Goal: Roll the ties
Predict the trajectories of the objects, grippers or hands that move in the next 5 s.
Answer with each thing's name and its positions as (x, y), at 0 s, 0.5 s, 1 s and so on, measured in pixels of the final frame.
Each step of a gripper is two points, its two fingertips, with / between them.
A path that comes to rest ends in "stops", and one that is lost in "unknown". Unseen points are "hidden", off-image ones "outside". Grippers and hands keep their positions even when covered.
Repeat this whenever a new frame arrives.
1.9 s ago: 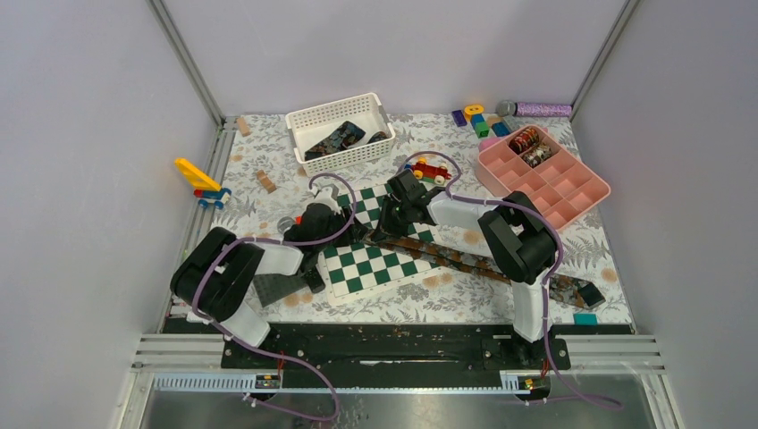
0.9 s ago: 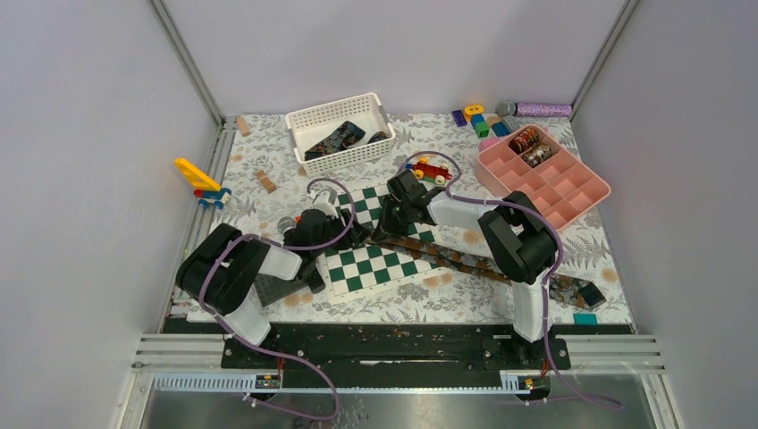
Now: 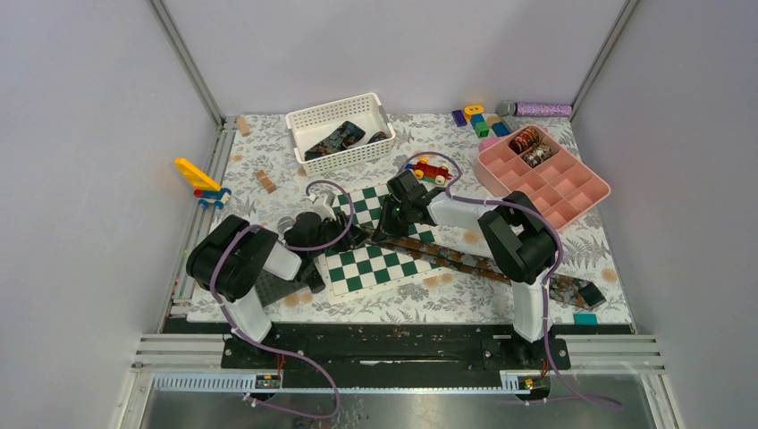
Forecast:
robot's left gripper: (363, 234)/(369, 233) (365, 233)/(370, 232) (362, 228)/(367, 228) (358, 224)/(364, 224) (355, 220)/(359, 221) (355, 221)/(359, 222) (359, 223)/(362, 224) (363, 225)/(366, 227) (365, 227)/(370, 230) (370, 230)/(377, 235) (373, 231)/(382, 237)
robot's right gripper: (373, 240)/(376, 240) (374, 238)/(378, 239) (396, 203)/(401, 204) (426, 205)/(432, 207) (435, 208)/(441, 210) (446, 203)/(452, 205) stops

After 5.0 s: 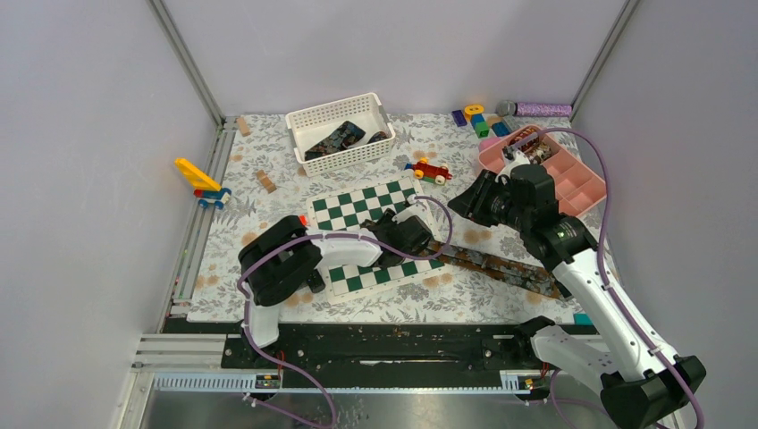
robot's left gripper: (373, 231)/(382, 237) (375, 228)/(386, 235) (376, 225)/(387, 232) (375, 206)/(388, 211) (337, 210)/(358, 207) (350, 214)/(368, 209) (354, 221)/(370, 216) (357, 222)/(371, 217) (359, 226)/(373, 221) (363, 226)/(375, 221) (366, 226)/(373, 223)
robot's right gripper: (449, 202)/(457, 205) (451, 197)/(459, 199) (462, 175)/(470, 177) (475, 166)/(485, 168) (417, 204)/(424, 206) (378, 223)/(382, 224) stops

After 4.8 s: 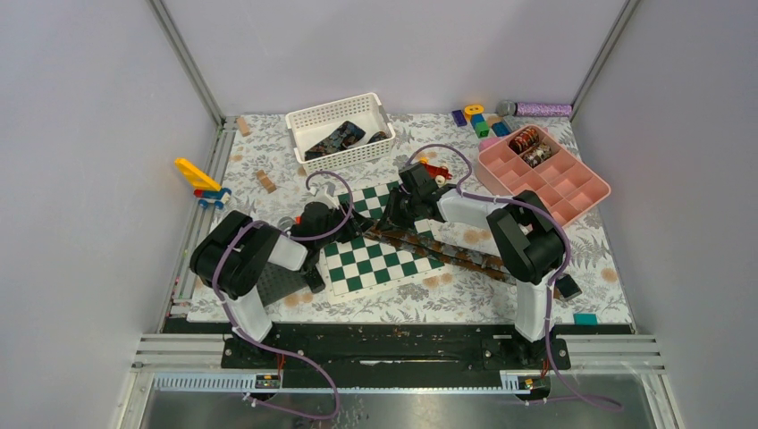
robot's left gripper: (365, 226)/(373, 222) (367, 226)/(373, 223) (366, 224)/(372, 222) (364, 223)/(371, 223) (361, 219)/(368, 221) (363, 222)/(370, 225) (369, 223)/(375, 227) (374, 226)/(383, 233) (378, 227)/(390, 237) (382, 231)/(394, 241) (384, 230)/(396, 240)
robot's right gripper: (377, 228)/(381, 230) (377, 226)/(382, 228) (414, 183)/(421, 186) (445, 184)/(454, 186) (452, 189)/(461, 192) (455, 188)/(465, 191) (462, 187)/(472, 190) stops

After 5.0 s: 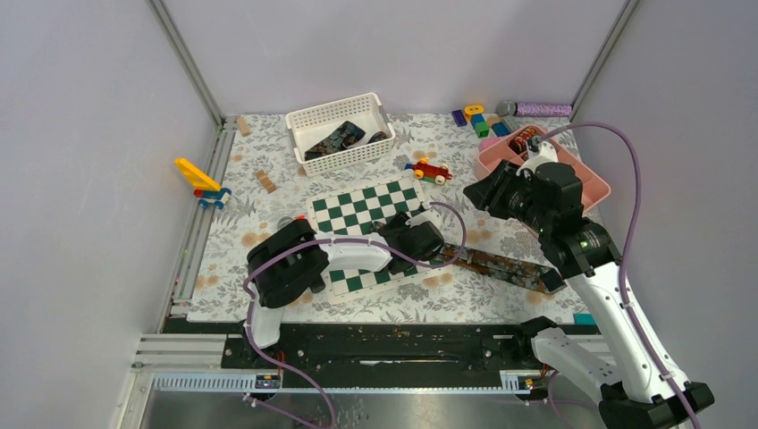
robot's left gripper: (384, 230)/(396, 240) (382, 228)/(395, 238) (381, 223)/(396, 233) (342, 214)/(364, 218) (293, 206)/(326, 201) (295, 208)/(327, 202) (294, 208)/(325, 201) (295, 208)/(326, 202) (297, 209)/(327, 202) (296, 209)/(327, 202) (302, 205)/(332, 197)
robot's right gripper: (465, 188)/(477, 191) (468, 182)/(479, 186) (468, 178)/(480, 181) (438, 132)/(467, 133) (373, 227)/(394, 206) (372, 244)/(386, 219) (371, 245)/(383, 221) (374, 243)/(382, 227) (376, 238)/(379, 232) (372, 245)/(383, 224) (370, 200)/(391, 192)

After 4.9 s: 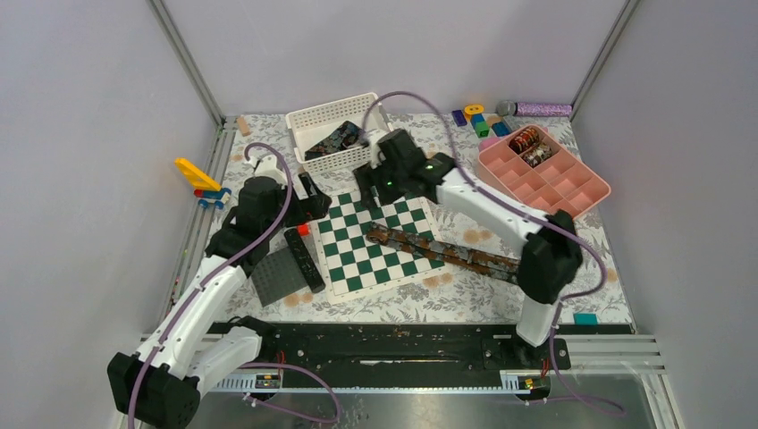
robot's left gripper: (299, 206)/(329, 199) (329, 214)/(354, 208) (339, 217)/(361, 212) (345, 224)/(365, 220) (351, 231)/(369, 228) (356, 233)/(374, 231) (363, 237)/(380, 235) stops
robot's right gripper: (363, 205)/(385, 192) (386, 230)/(399, 235) (381, 230)/(386, 233) (381, 233)/(386, 236) (387, 237)/(392, 239) (391, 239)/(396, 241) (393, 240)/(397, 242) (390, 231)/(395, 233) (383, 235)/(389, 238) stops

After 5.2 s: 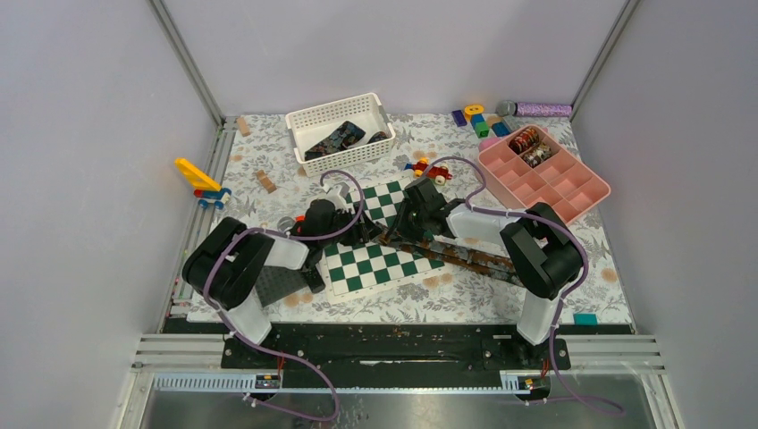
robot's right gripper: (387, 237)/(392, 239) (387, 237)/(392, 239) (388, 237)/(393, 240) (399, 214)/(407, 216) (425, 234)/(432, 236) (415, 239)/(423, 241) (401, 233)/(414, 237) (405, 238)/(412, 239) (410, 240)/(410, 240) (410, 244)/(410, 244) (410, 245)/(413, 245)

